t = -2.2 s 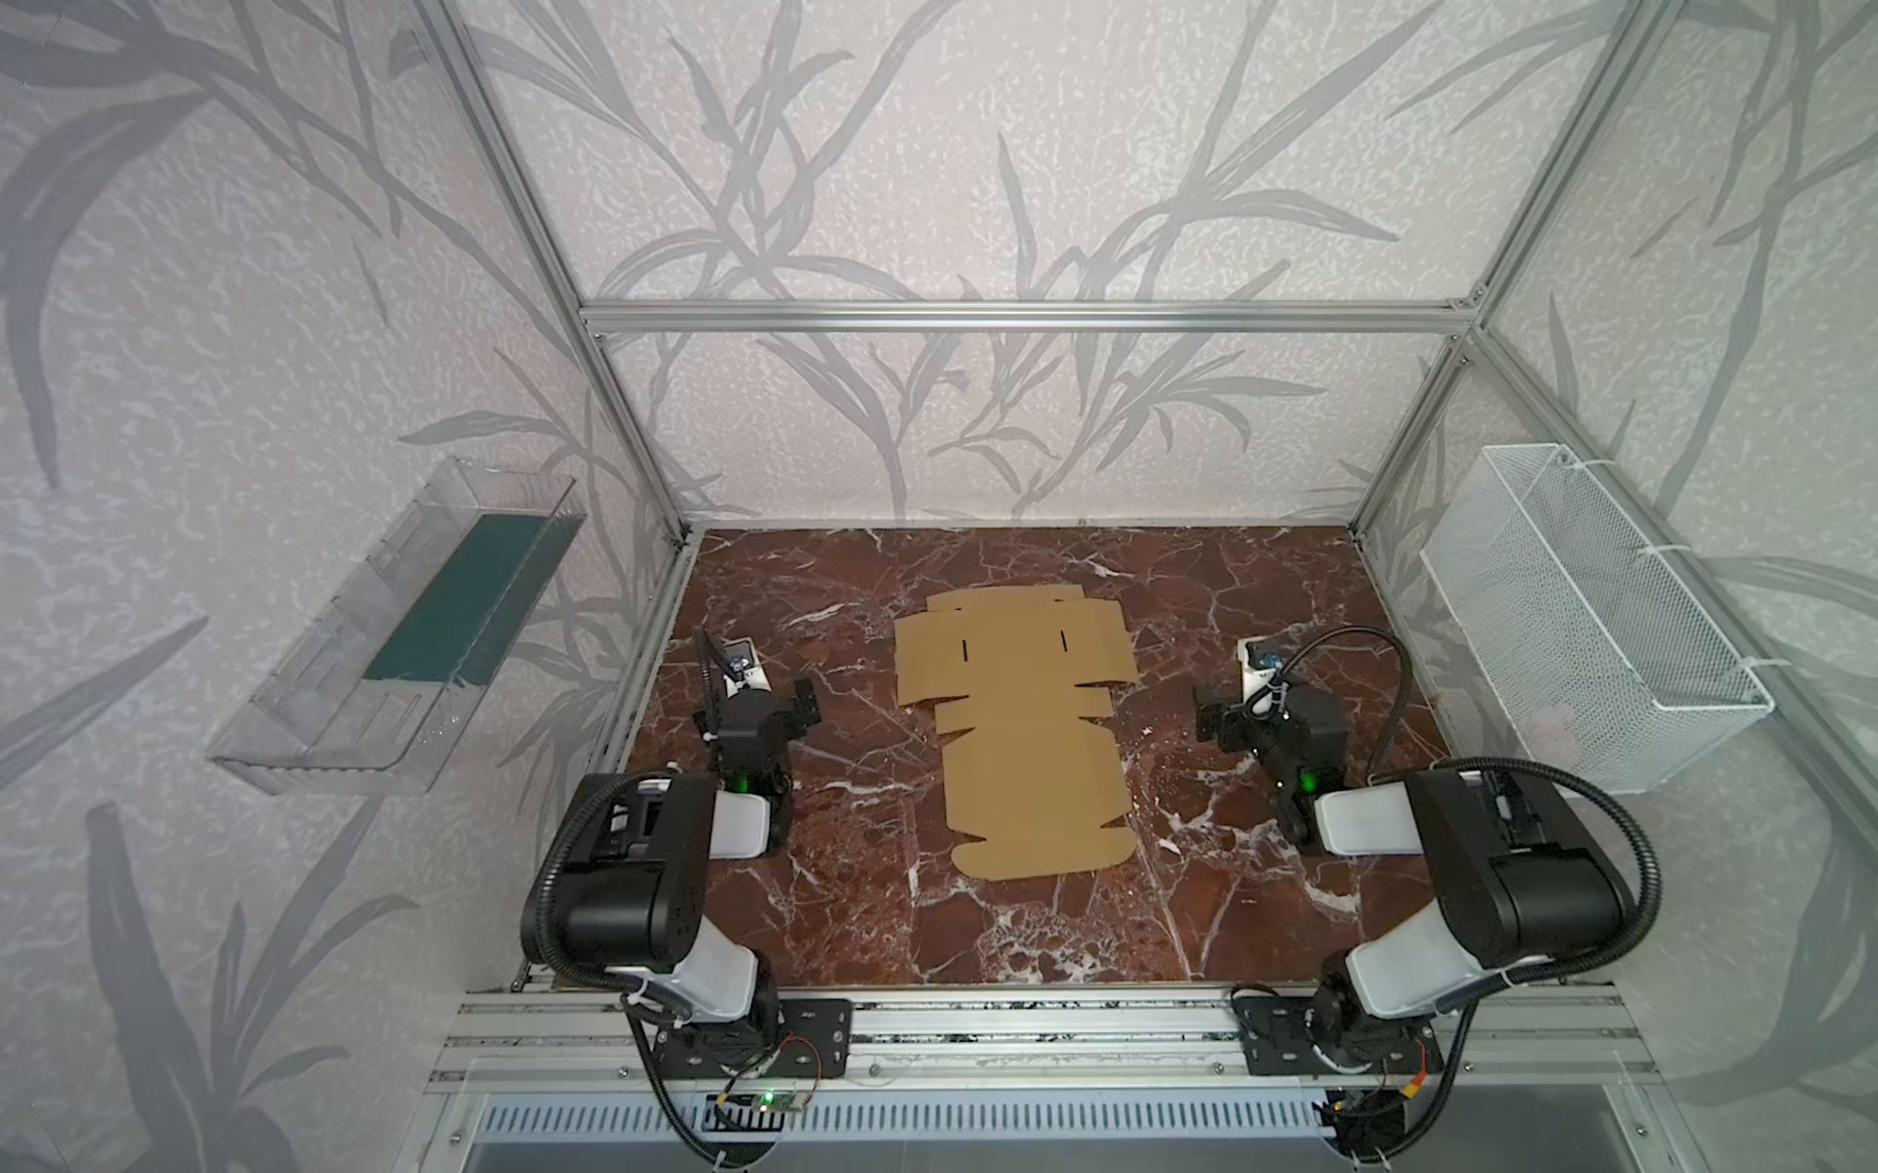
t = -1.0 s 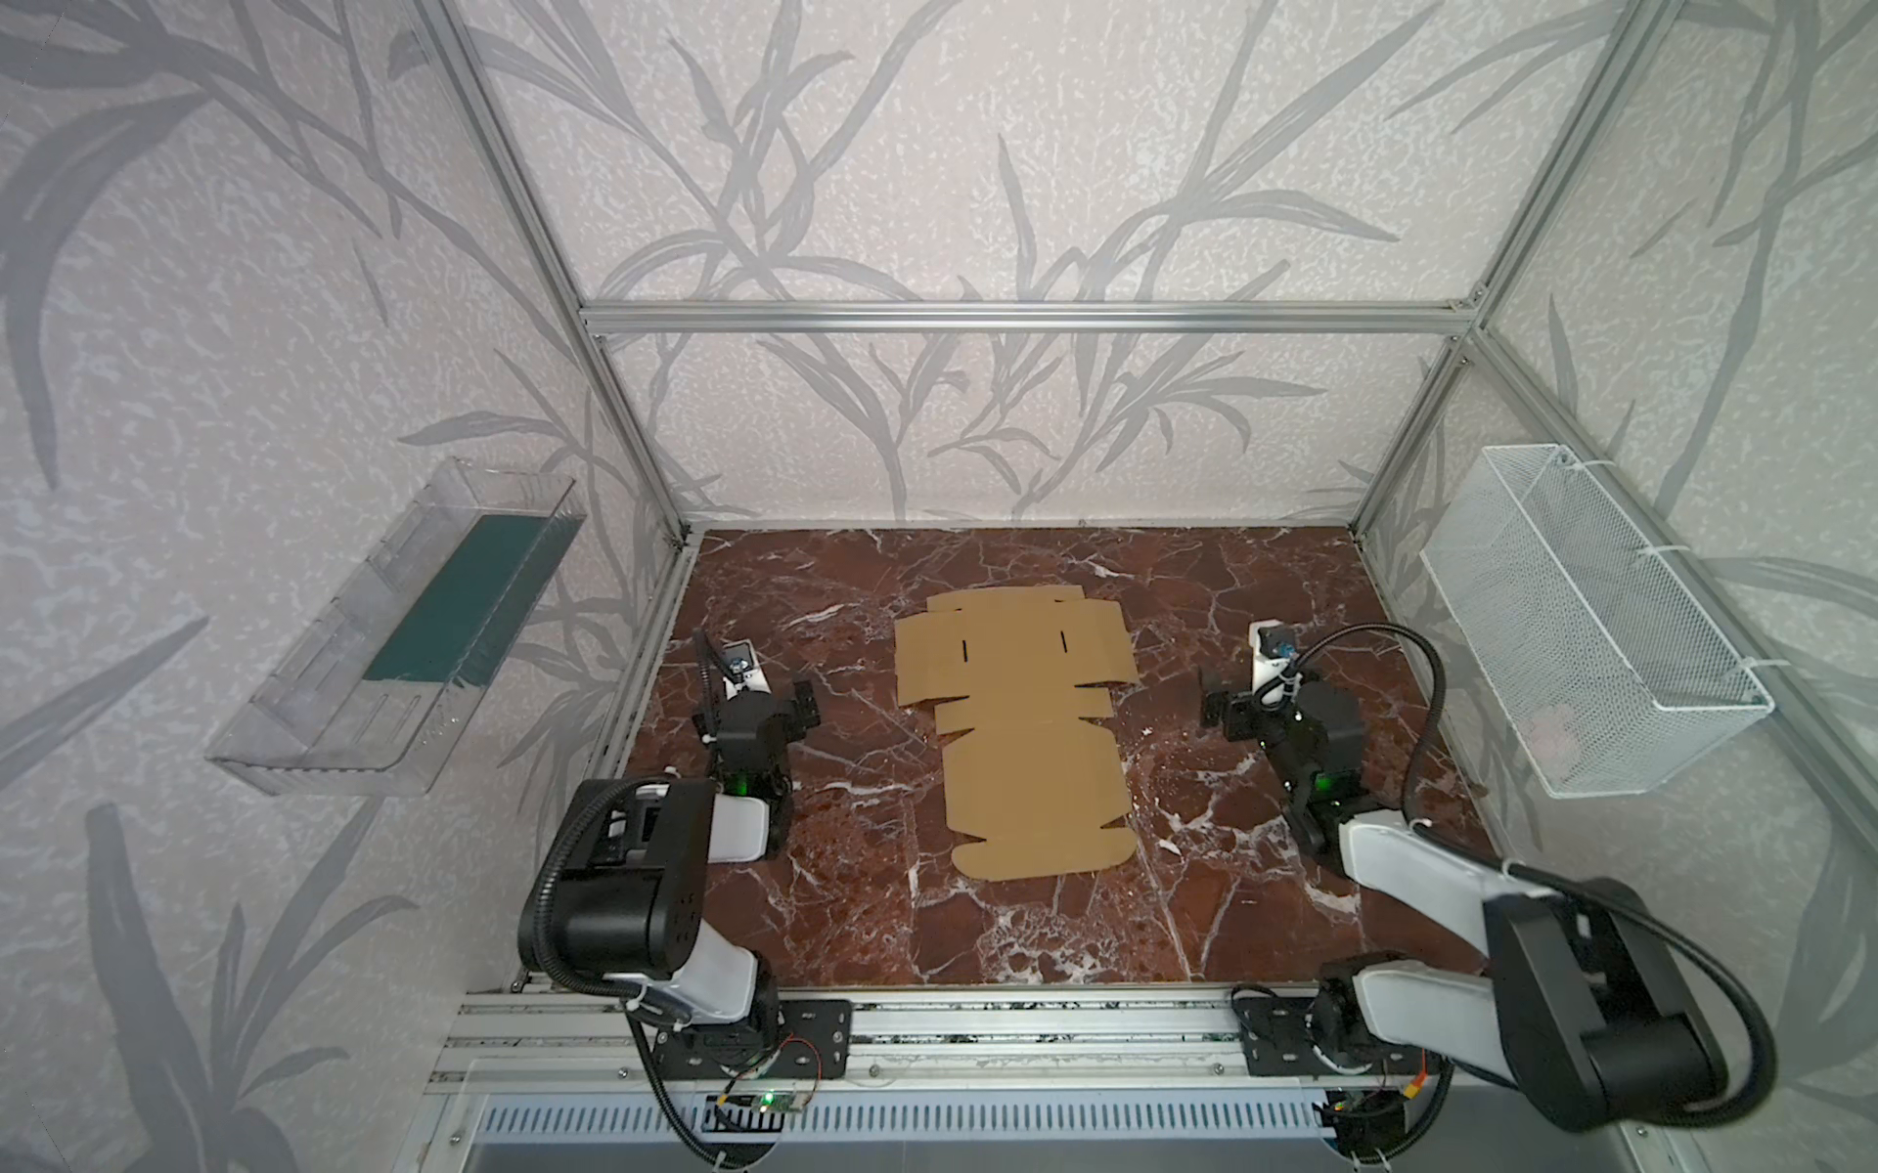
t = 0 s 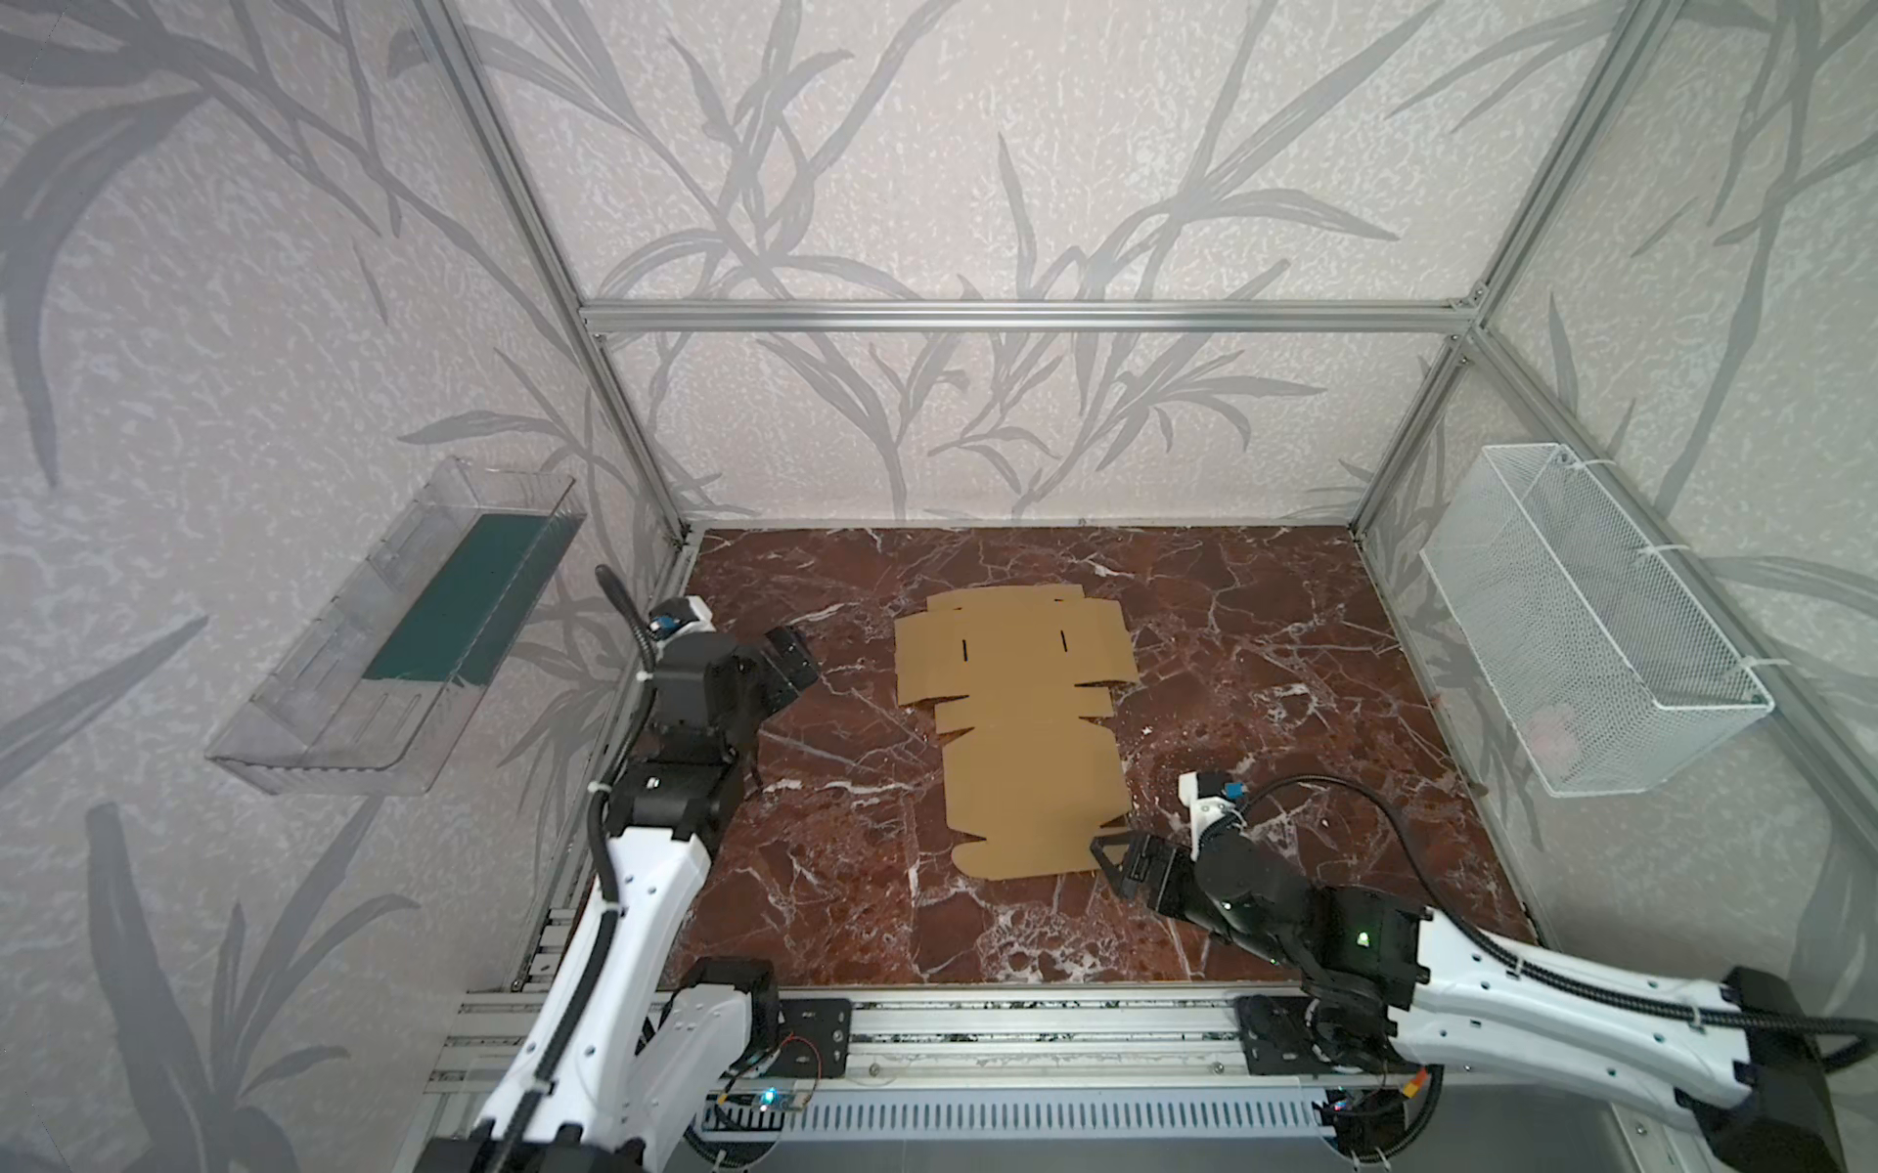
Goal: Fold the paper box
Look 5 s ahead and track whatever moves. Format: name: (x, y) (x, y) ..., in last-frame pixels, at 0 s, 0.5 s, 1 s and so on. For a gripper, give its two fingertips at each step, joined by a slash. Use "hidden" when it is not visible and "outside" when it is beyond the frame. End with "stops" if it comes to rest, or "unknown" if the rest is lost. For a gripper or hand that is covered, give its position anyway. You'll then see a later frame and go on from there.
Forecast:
robot's left gripper: (734, 672)/(798, 631) (791, 700)/(859, 670) (867, 735)/(938, 722) (895, 746)/(964, 740) (903, 757)/(971, 754) (904, 764)/(971, 758) (904, 770)/(972, 760) (901, 797)/(971, 782) (909, 663)/(979, 659) (886, 667)/(949, 674) (881, 686)/(944, 689)
robot's right gripper: (1096, 841)/(1147, 859) (1065, 869)/(1109, 890) (1059, 862)/(1096, 886) (1054, 864)/(1085, 887) (1059, 865)/(1085, 887) (1071, 854)/(1093, 873) (1085, 842)/(1100, 855) (1097, 827)/(1120, 847) (1077, 877)/(1108, 900) (1072, 872)/(1100, 898) (1068, 865)/(1093, 892)

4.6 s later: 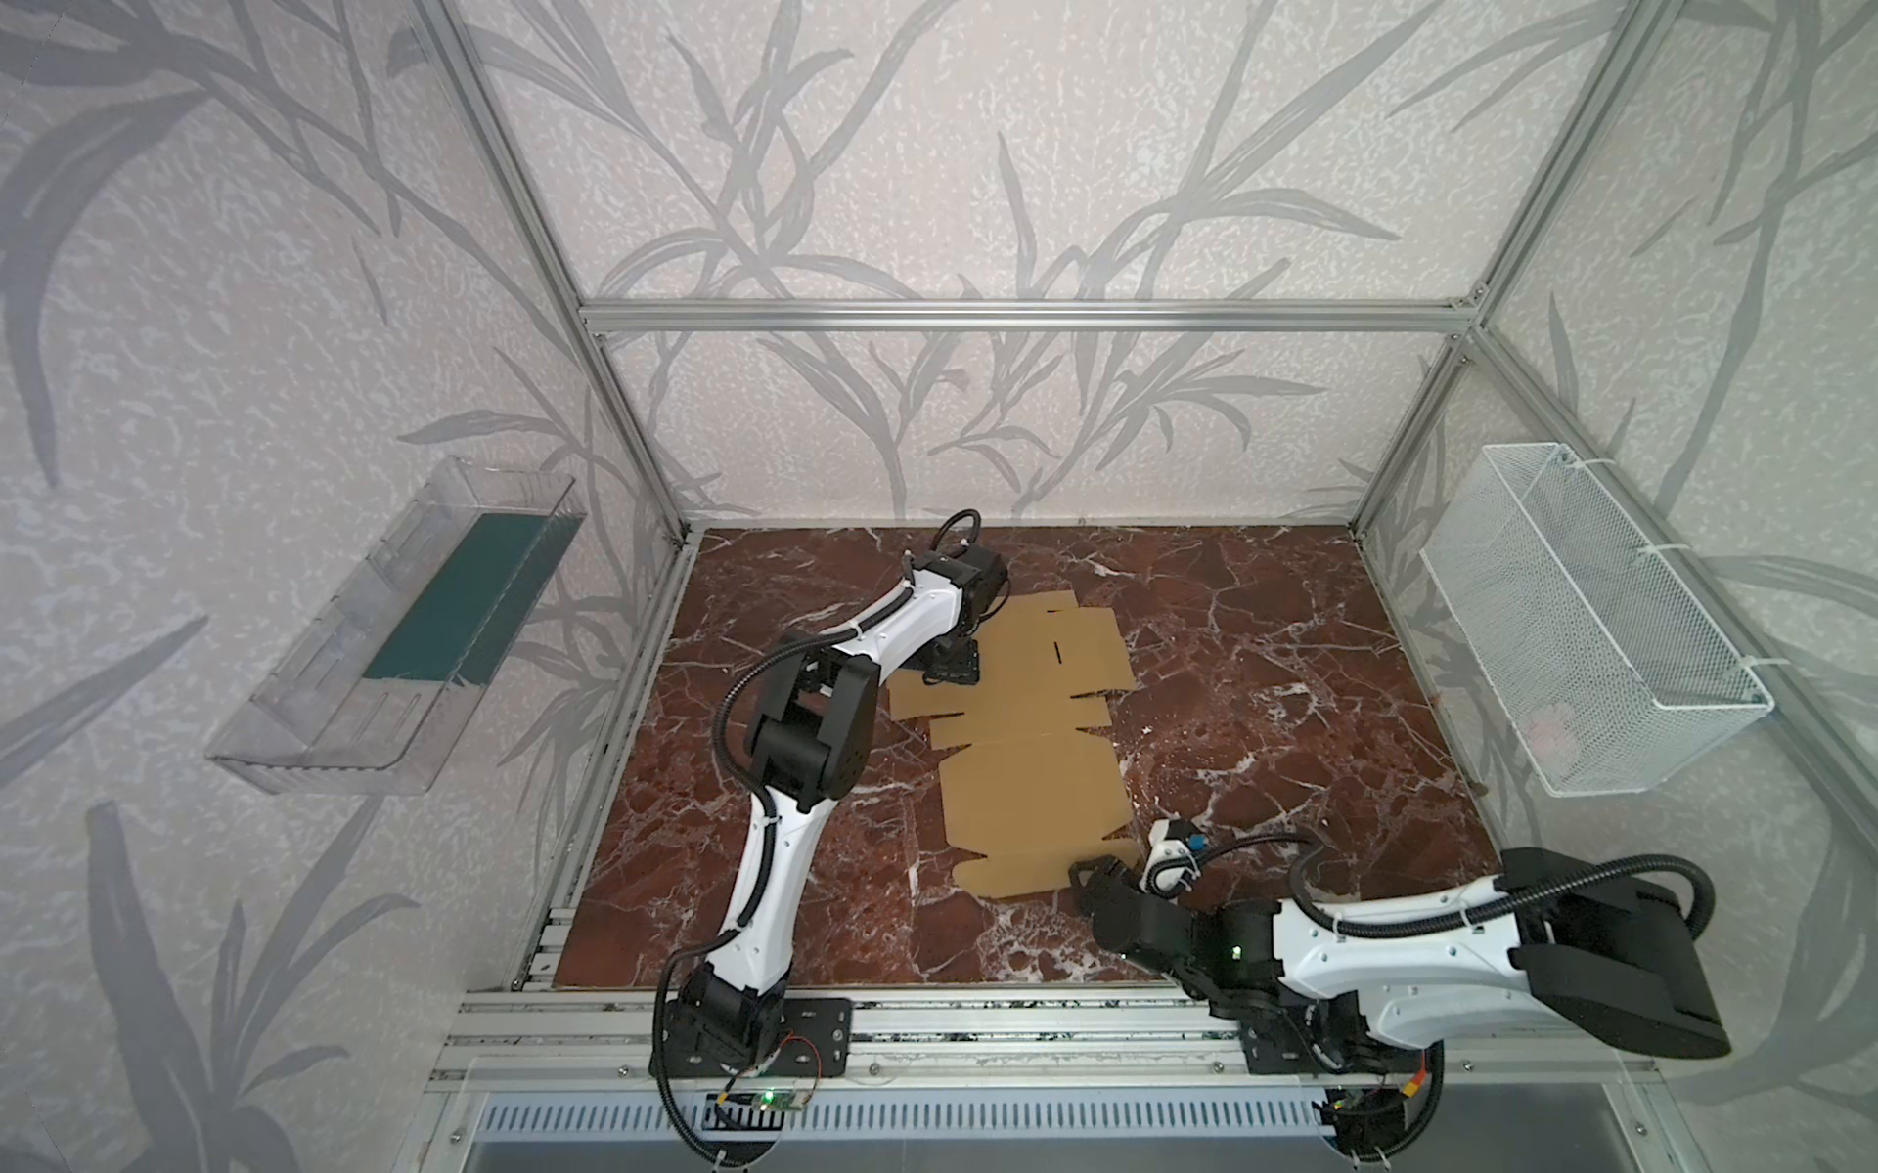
brown cardboard box blank: (1021, 739) (1018, 742) (1024, 734) (1027, 728) (1030, 736) (1032, 730) (1147, 696) (1211, 667) (1167, 692) (1108, 740) (1048, 788)
robot's left gripper: (886, 670)/(948, 678) (881, 690)/(944, 691) (882, 695)/(945, 693) (882, 697)/(946, 694) (883, 703)/(947, 700) (881, 677)/(948, 672) (803, 613)/(881, 591) (756, 686)/(835, 661) (749, 681)/(827, 653) (757, 690)/(835, 663) (797, 747)/(867, 716)
robot's right gripper: (1074, 870)/(1101, 896) (1067, 863)/(1091, 889) (1086, 851)/(1108, 872) (1089, 821)/(1104, 836) (1083, 832)/(1092, 840) (1091, 833)/(1091, 833) (1157, 767)/(1158, 767) (1135, 744)/(1135, 743) (1058, 861)/(1059, 859) (1054, 930)/(1076, 885) (1072, 909)/(1122, 846)

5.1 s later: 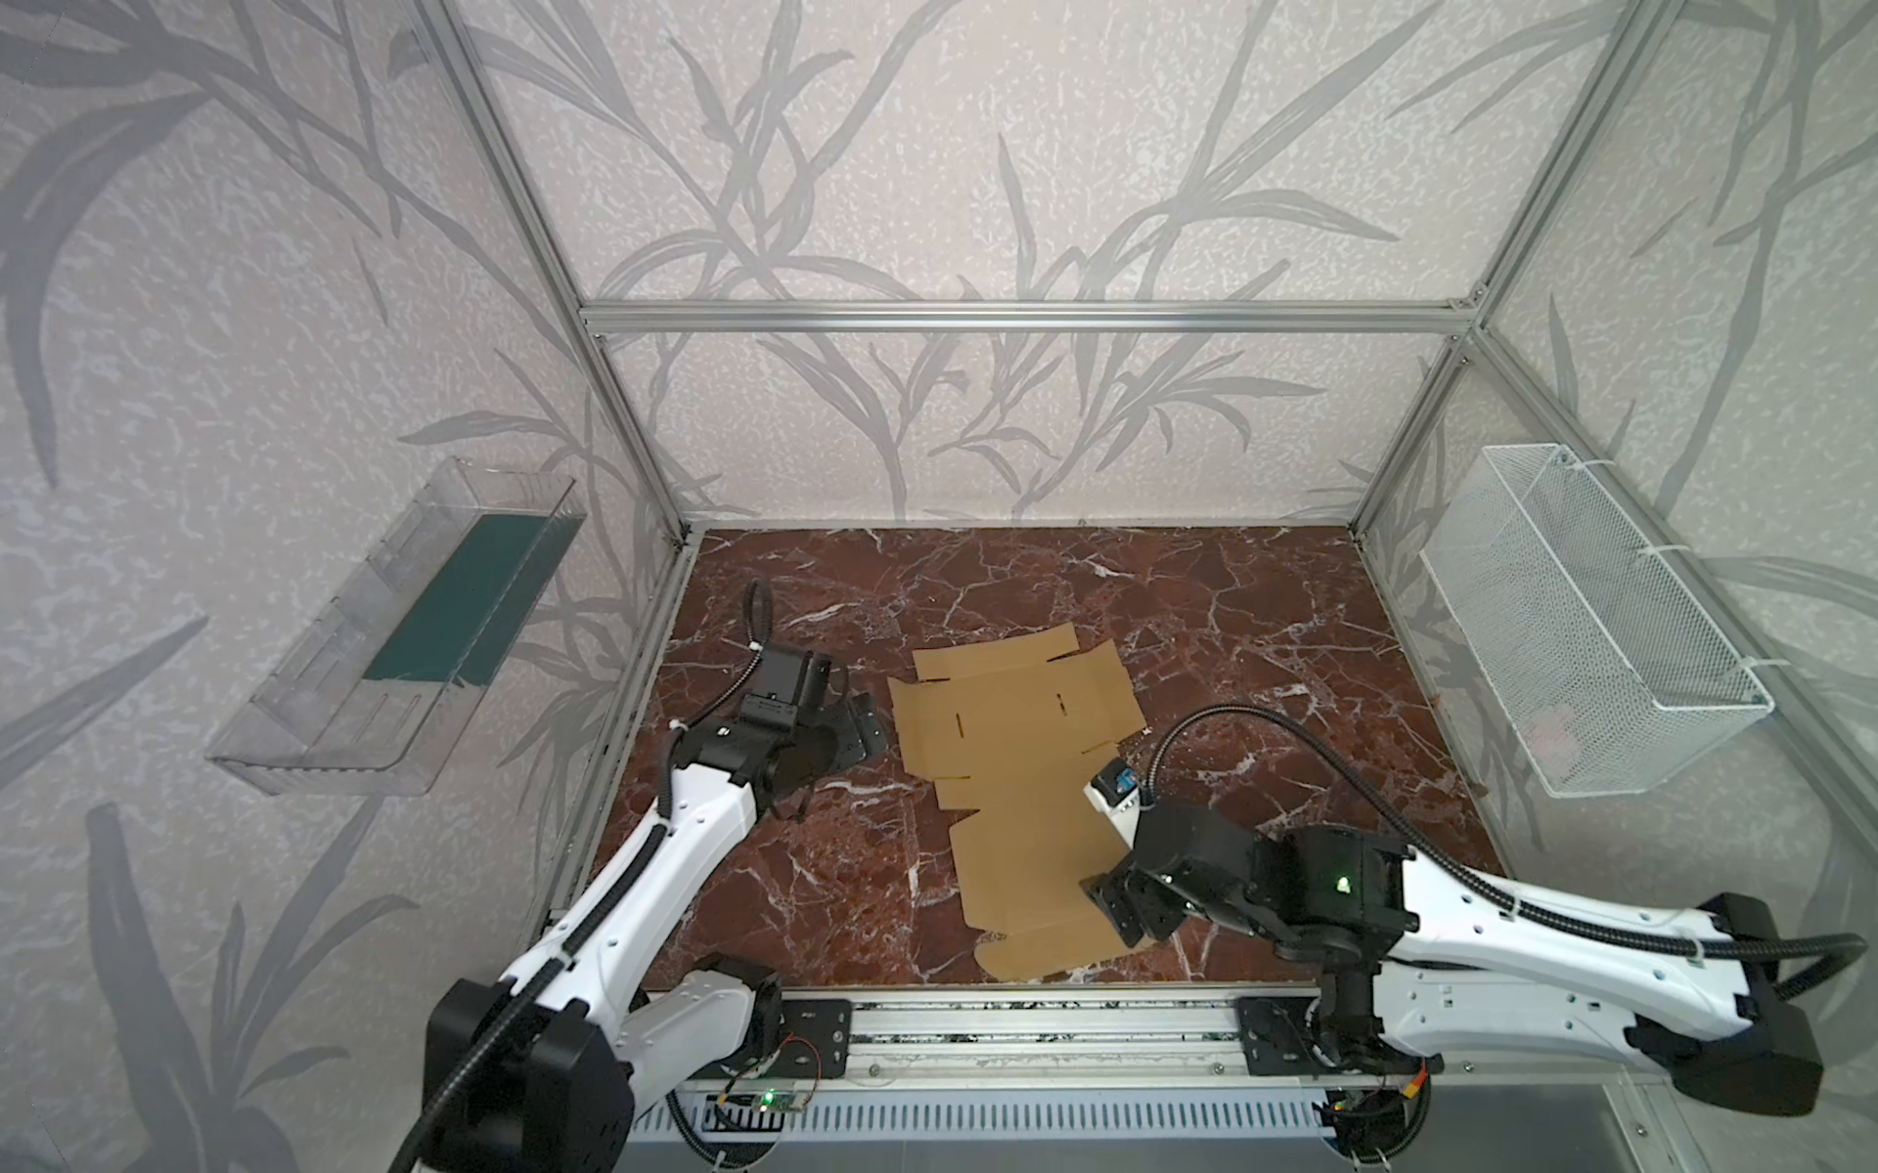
robot's left gripper: (811, 757)/(878, 725) (851, 761)/(902, 732) (884, 747)/(916, 727) (900, 737)/(916, 727) (908, 735)/(915, 730) (911, 734)/(914, 733) (912, 737)/(912, 736) (913, 733)/(914, 733) (914, 734)/(915, 733) (908, 712)/(934, 700) (881, 613)/(934, 610)
robot's right gripper: (1082, 889)/(1135, 834) (1086, 870)/(1139, 833) (1087, 862)/(1140, 829) (1090, 862)/(1143, 830) (1097, 850)/(1151, 824) (1099, 757)/(1154, 752) (1097, 690)/(1138, 691) (1100, 697)/(1131, 699) (1106, 704)/(1115, 705) (1116, 717)/(1116, 717) (1112, 728)/(1112, 728)

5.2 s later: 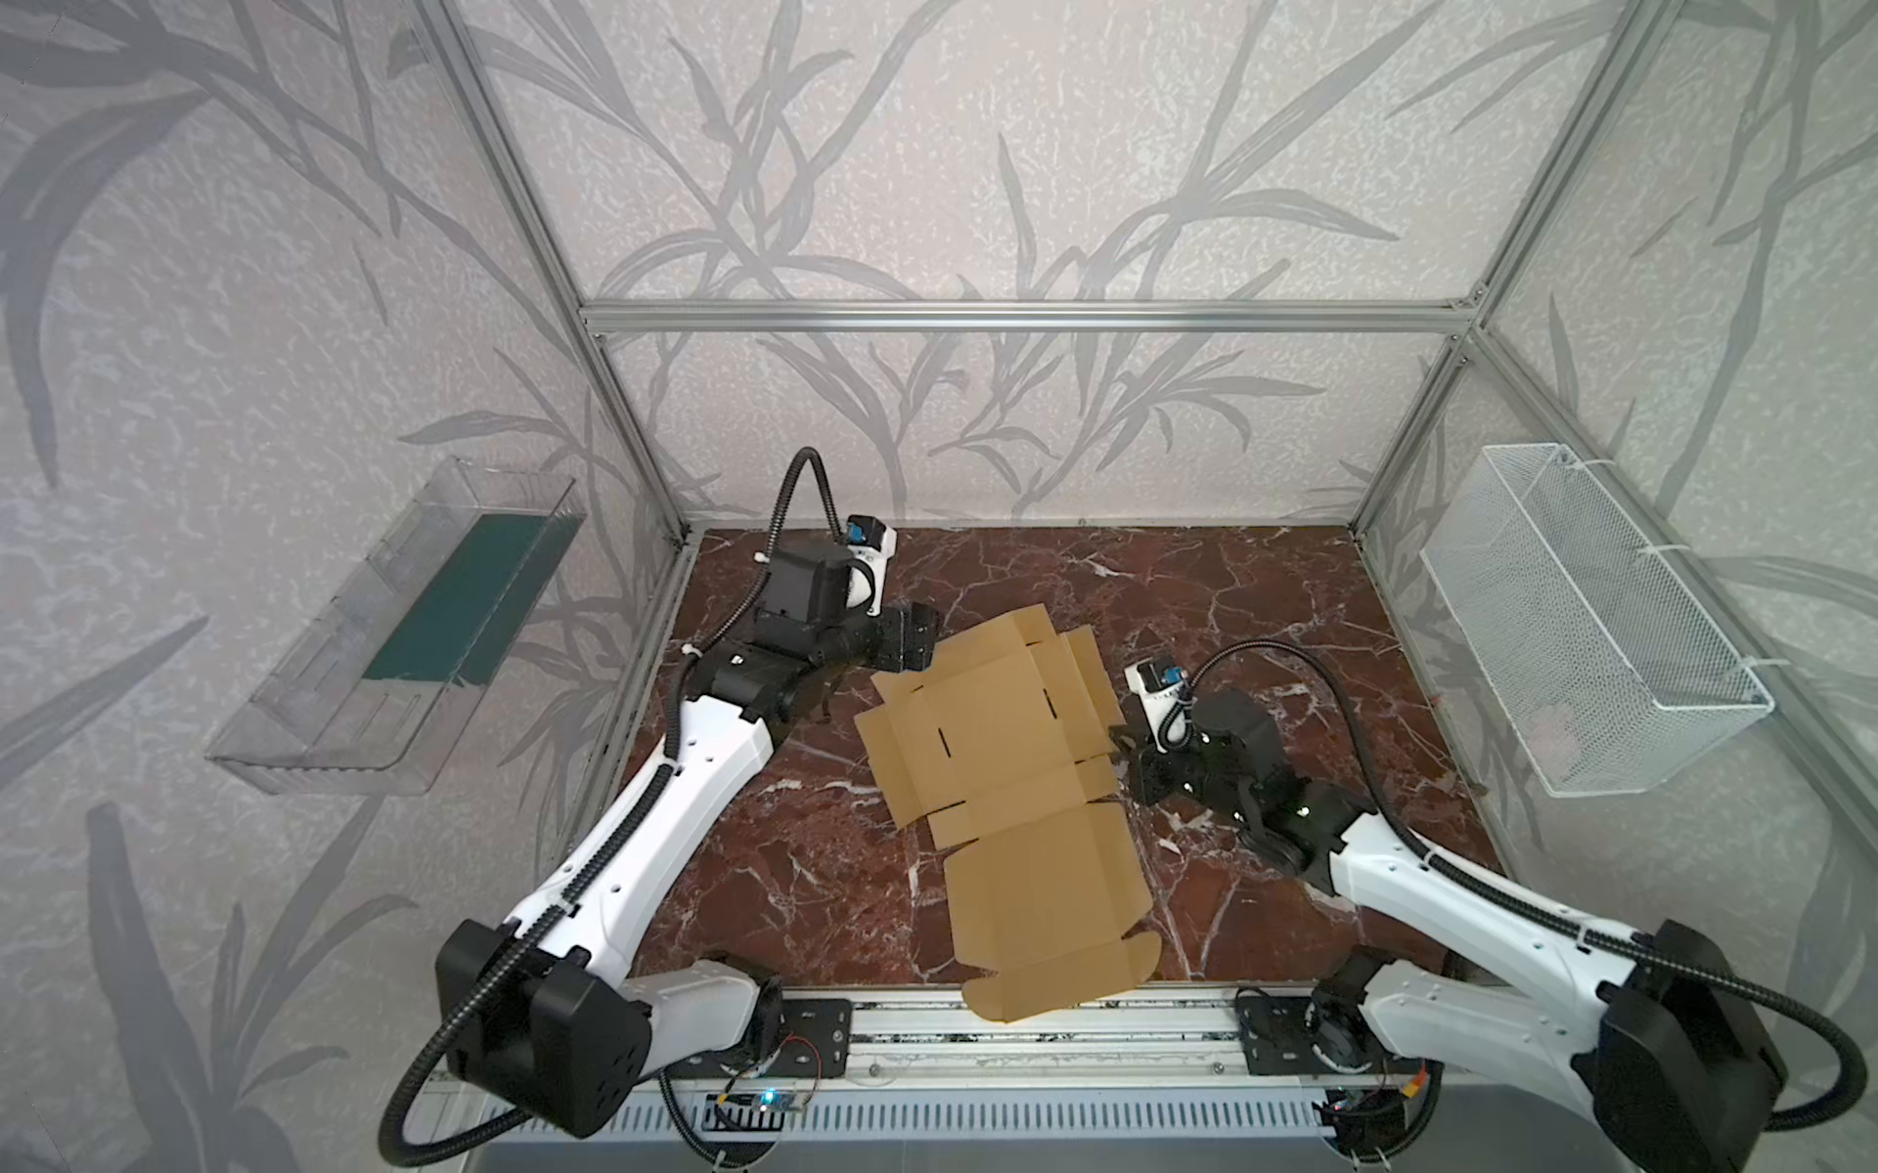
brown cardboard box blank: (1015, 809) (1012, 806) (1009, 806) (1009, 806) (1009, 810) (1009, 812) (1009, 812) (1009, 812) (1019, 803) (1039, 783) (1047, 786)
robot's left gripper: (881, 607)/(943, 618) (909, 602)/(960, 640) (920, 622)/(958, 655) (937, 634)/(954, 649) (940, 644)/(950, 653) (940, 647)/(950, 657) (938, 646)/(952, 659) (941, 654)/(951, 664) (945, 664)/(946, 666) (955, 662)/(955, 662) (971, 675)/(971, 675)

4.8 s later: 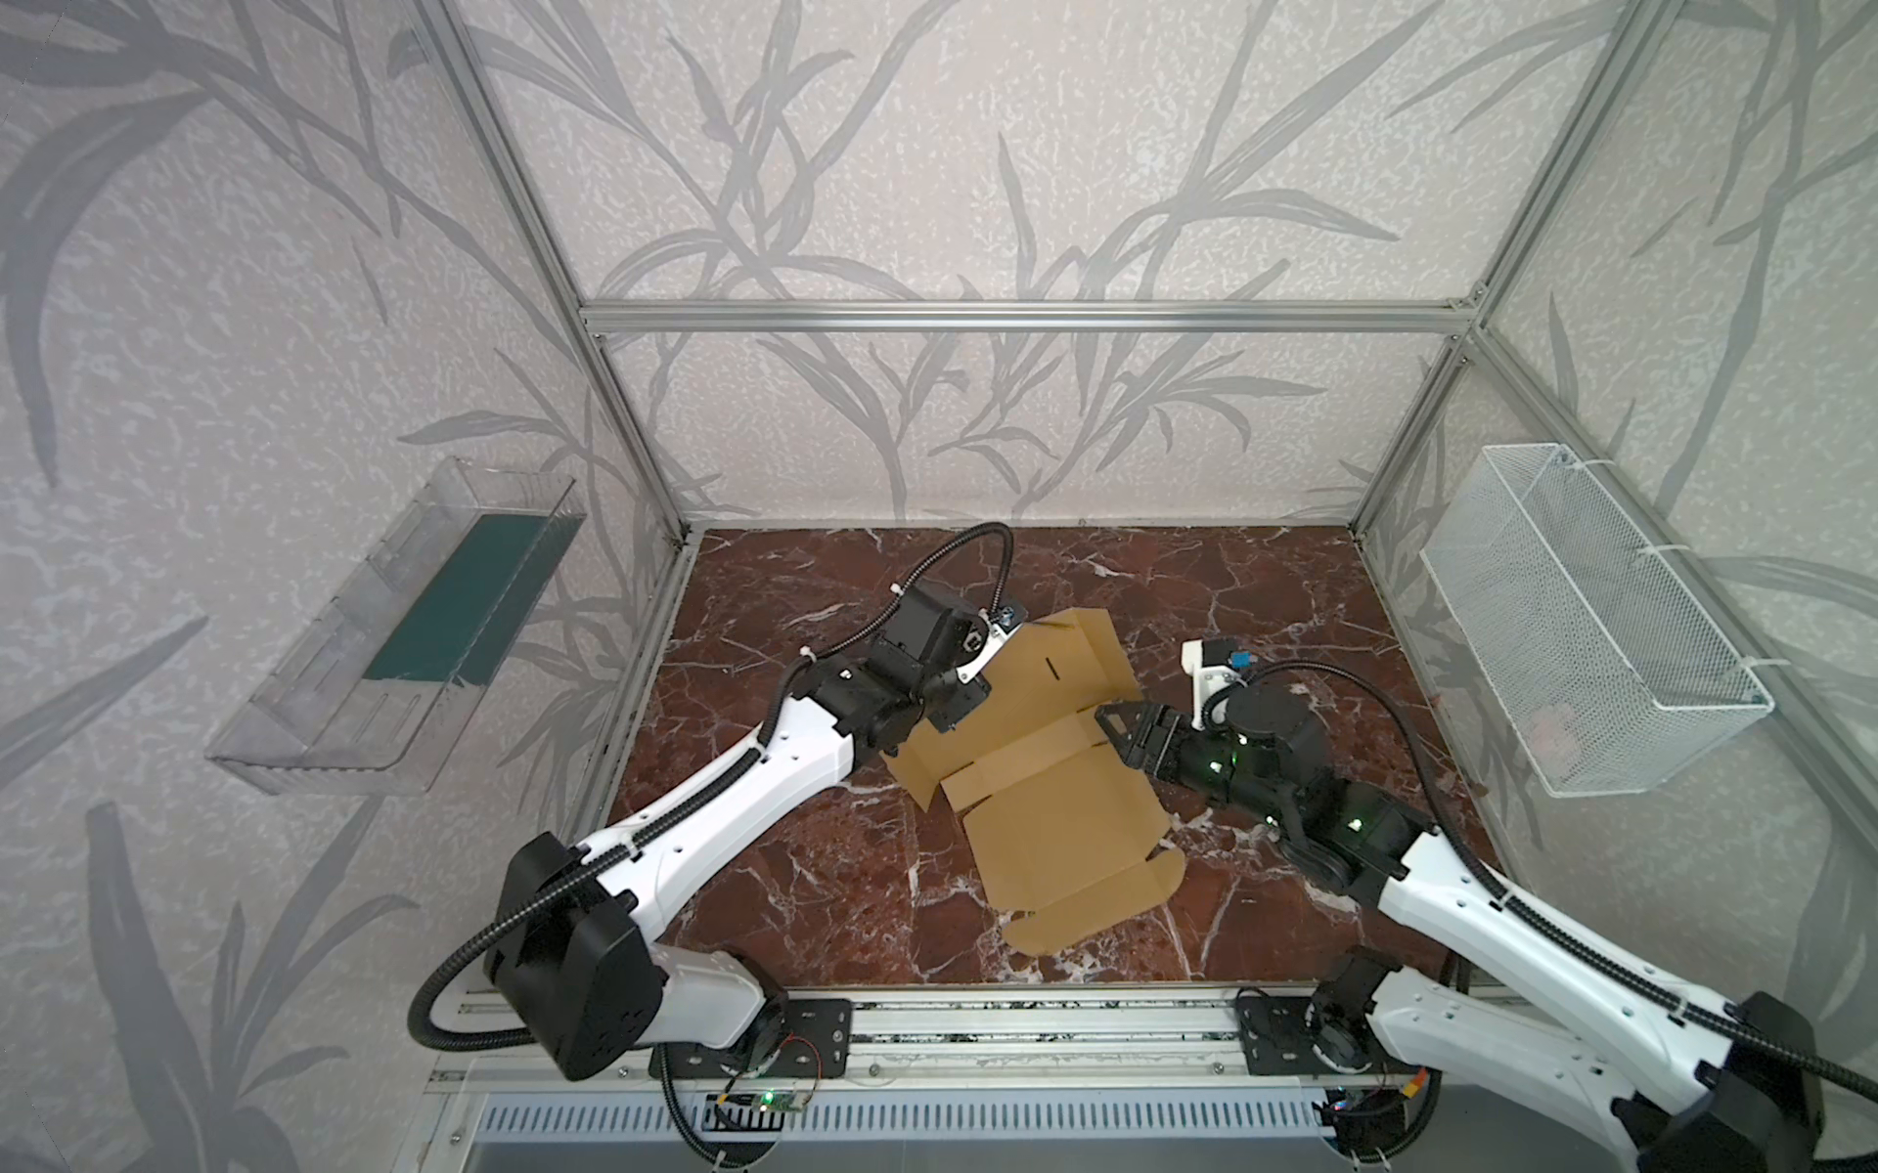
brown cardboard box blank: (1039, 777) (1063, 804) (1070, 812) (1073, 816) (1066, 813) (1045, 802) (1032, 795) stops
robot's left gripper: (964, 661)/(964, 661) (991, 702)/(991, 703) (1005, 715)/(1005, 715) (1011, 724)/(1011, 724) (1014, 732)/(1015, 732) (1004, 726)/(1019, 746) (932, 705)/(987, 752) (816, 740)/(889, 731) (841, 764)/(896, 734) (864, 761)/(898, 738) (879, 744)/(891, 736)
robot's right gripper: (1096, 714)/(1125, 724) (1044, 734)/(1065, 756) (1034, 726)/(1052, 746) (1035, 709)/(1052, 727) (1030, 708)/(1043, 722) (1036, 707)/(1039, 710) (1038, 704)/(1044, 712) (1050, 709)/(1062, 718) (1060, 723)/(1074, 729) stops

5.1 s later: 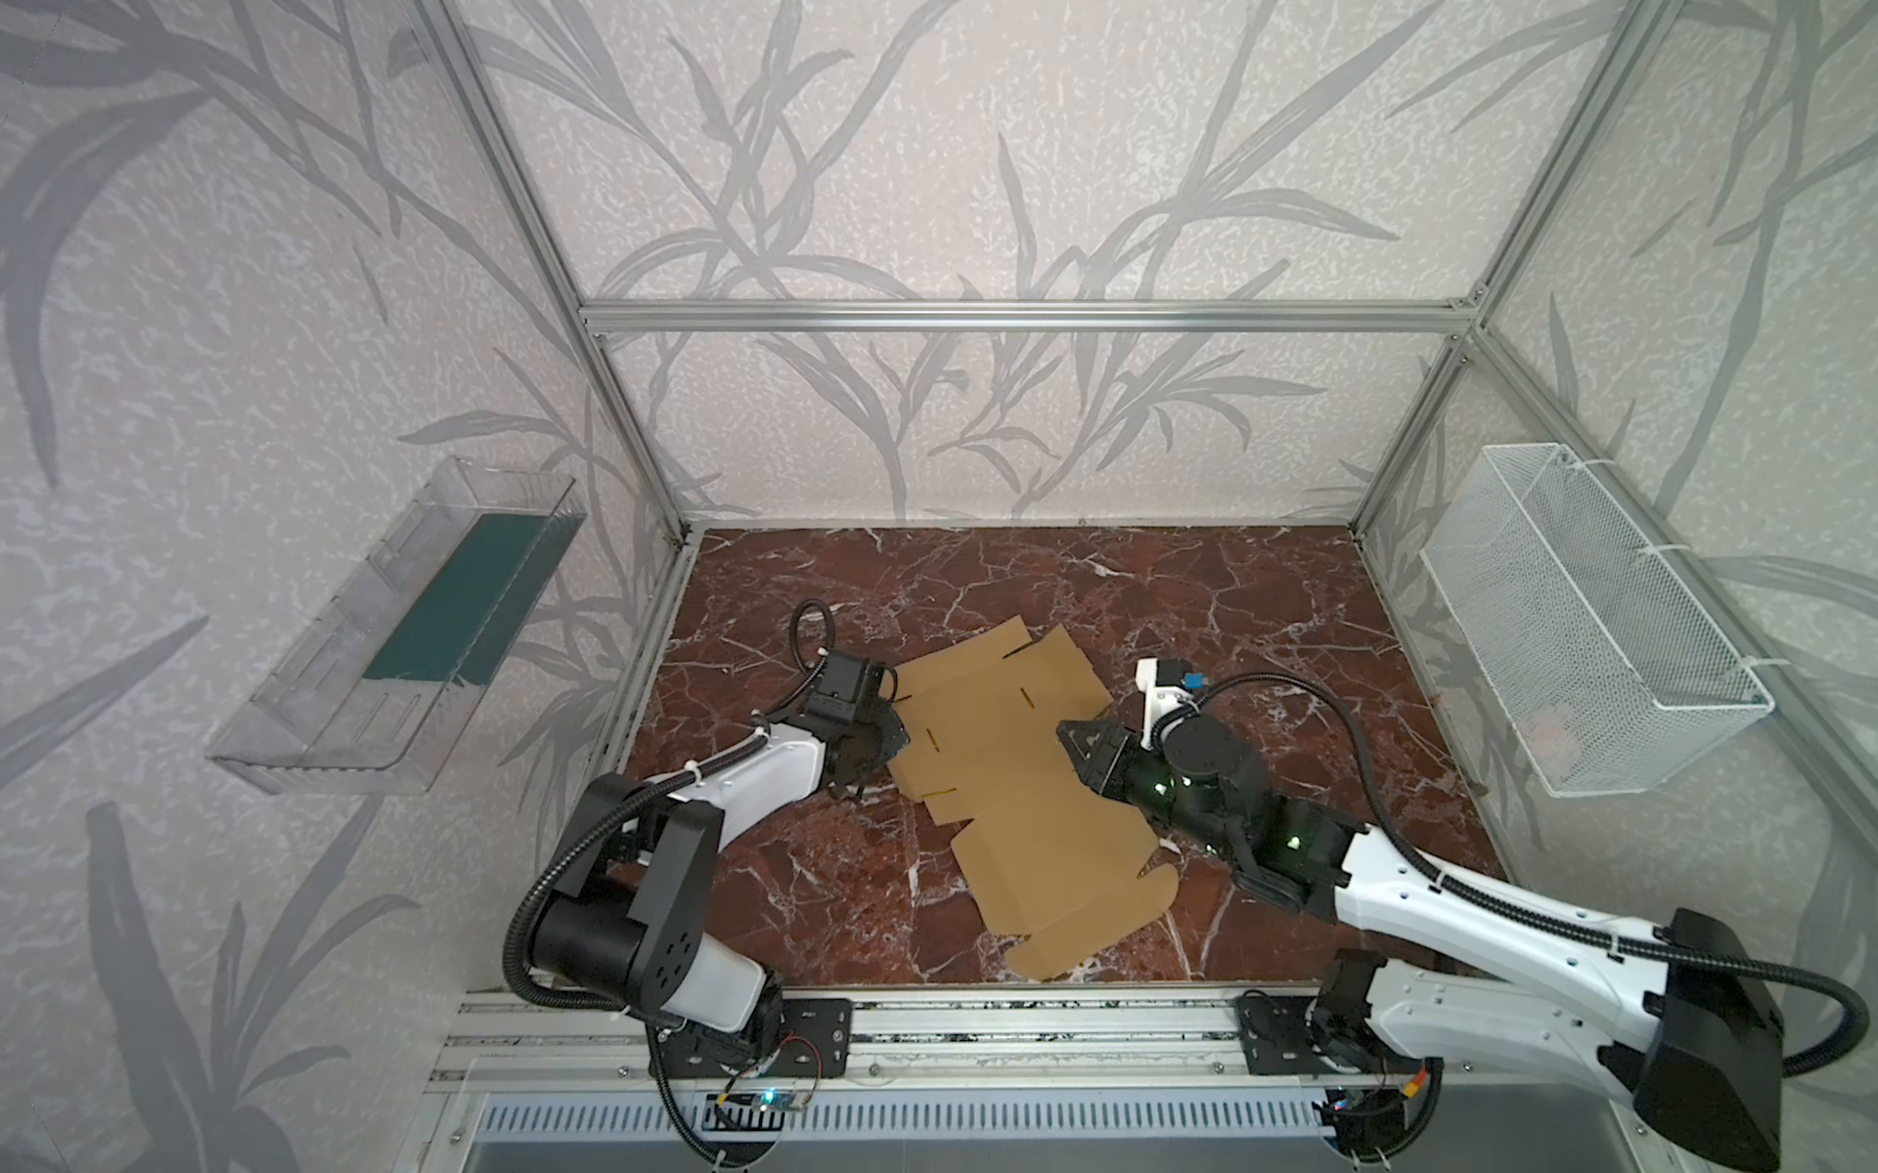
brown cardboard box blank: (1027, 795) (1012, 789) (1021, 821) (1021, 853) (1015, 856) (1021, 853) (1074, 789) (1091, 791) (1097, 794) stops
robot's left gripper: (883, 739)/(885, 738) (888, 719)/(888, 719) (904, 754)/(904, 754) (912, 778)/(912, 778) (909, 779)/(909, 779) (908, 781)/(908, 781) (914, 781)/(929, 789) (863, 739)/(923, 761) (866, 743)/(923, 772) (927, 748)/(973, 793) (958, 753)/(1000, 803)
robot's right gripper: (1058, 727)/(1072, 732) (1036, 715)/(1061, 726) (993, 686)/(1026, 712) (1008, 665)/(1035, 696) (1010, 680)/(1026, 700) (1017, 697)/(1021, 703) (1027, 703)/(1028, 704) (1050, 706)/(1050, 706) stops

